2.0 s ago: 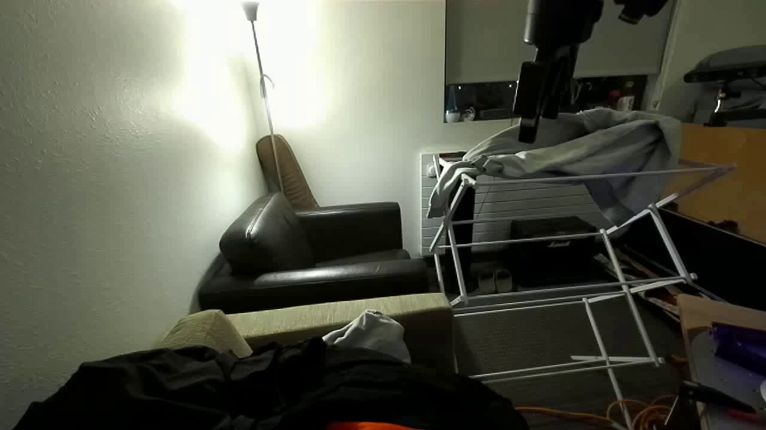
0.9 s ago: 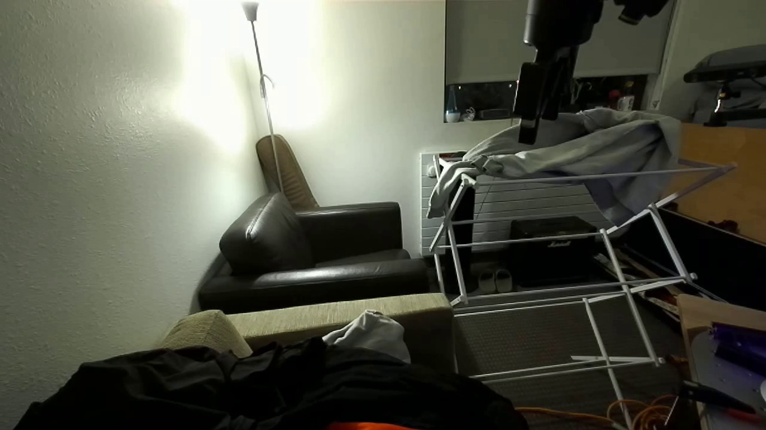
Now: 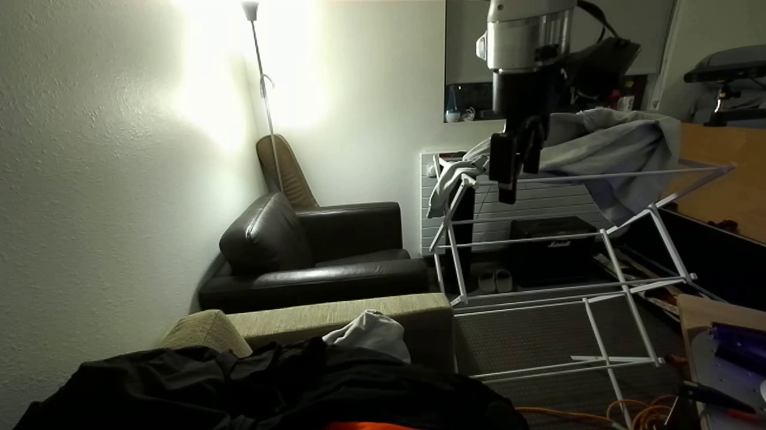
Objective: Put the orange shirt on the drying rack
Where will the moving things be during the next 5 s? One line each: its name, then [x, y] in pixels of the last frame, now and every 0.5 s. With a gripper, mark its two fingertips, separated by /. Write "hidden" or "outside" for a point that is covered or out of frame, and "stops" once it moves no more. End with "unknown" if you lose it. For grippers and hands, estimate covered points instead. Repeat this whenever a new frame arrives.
gripper: [530, 173]/[508, 201] [510, 198]/[487, 226] [497, 208]/[476, 235] [479, 221]/[462, 251] [456, 240]/[445, 274] [444, 245]/[435, 280] [444, 244]/[434, 280] [444, 244]/[434, 280] [434, 260]/[426, 298] [401, 295]/[396, 340] [377, 334]/[375, 382]

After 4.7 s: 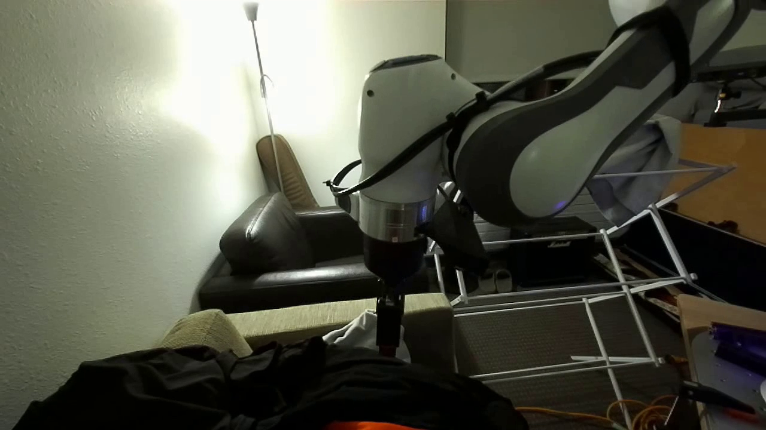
orange shirt: [369, 426] [369, 426] [369, 426] [369, 426] [369, 426] [369, 426] [369, 428] [376, 417] [387, 397] [399, 377] [403, 361]
gripper: [391, 306]/[387, 352] [371, 345]/[370, 396] [363, 376]/outside [366, 406]/outside [367, 413]/outside [366, 421]/outside outside outside [390, 393]/[391, 396] [403, 332]/[404, 334] [403, 299]/[404, 302]

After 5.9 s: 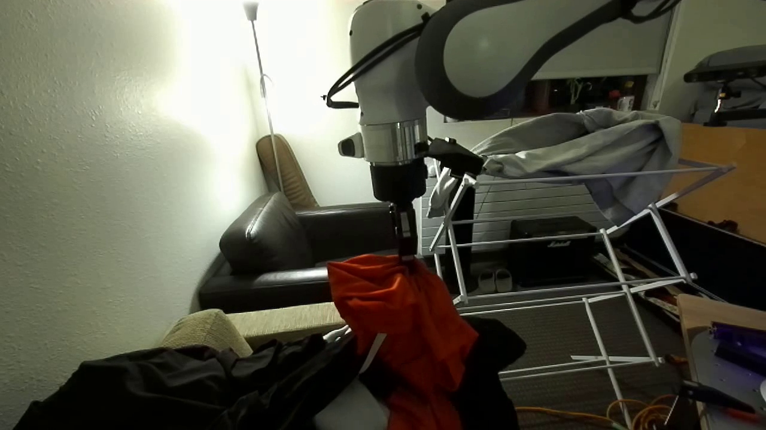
orange shirt: [408, 334] [418, 312] [445, 305] [486, 310] [510, 315] [512, 313] [505, 304] [497, 293] [496, 291] [496, 291] [490, 283]
gripper: [409, 269]/[409, 270] [425, 241]/[425, 243] [457, 232]/[457, 234] [506, 238]/[505, 240] [531, 247]/[530, 249] [531, 245]/[530, 247] [527, 235]/[526, 236] [522, 217]/[520, 219] [518, 216]/[516, 217] [518, 216]/[516, 217] [511, 210]/[509, 211]

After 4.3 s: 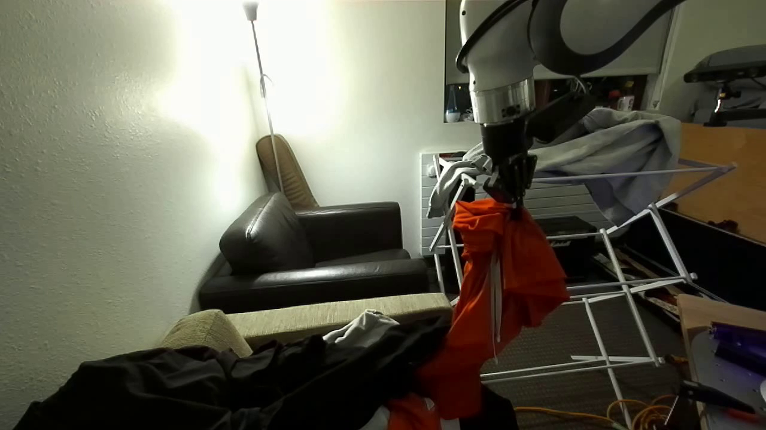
orange shirt: [496, 291] [495, 290] [485, 275] [480, 259] [481, 221] [474, 212] [481, 203] [487, 195] [495, 186] [512, 177] [519, 170]
gripper: [518, 216]/[516, 217] [517, 216]/[516, 218] [503, 200]/[501, 201] [489, 183]/[487, 184] [478, 157]/[476, 157] [477, 138]/[475, 139] [485, 127]/[483, 128] [493, 118]/[491, 118] [504, 113]/[502, 113] [510, 109]/[508, 110] [511, 104]/[509, 104]

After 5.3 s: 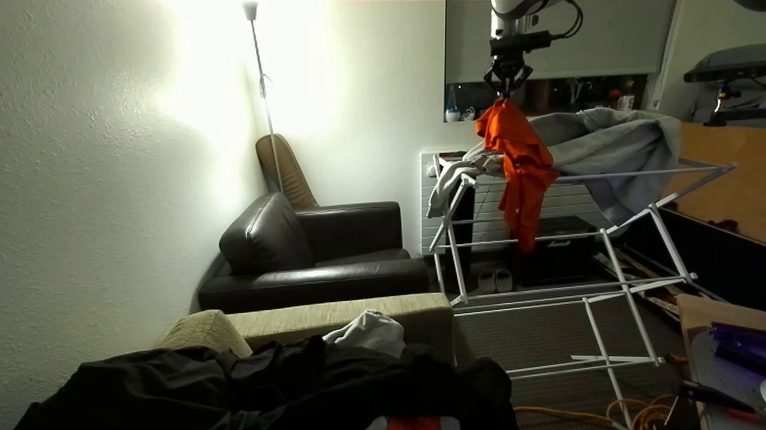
orange shirt: [518, 165] [511, 166] [504, 166] [498, 168] [500, 176] stops
gripper: [507, 104]/[505, 105] [485, 107]/[483, 107] [463, 110]/[461, 110] [451, 122]/[444, 122] [450, 136]/[430, 136] [457, 142]/[429, 146] [468, 153]/[443, 160] [481, 163]/[460, 175] [517, 180]/[504, 198] [530, 196]/[517, 219] [529, 201]/[515, 225]

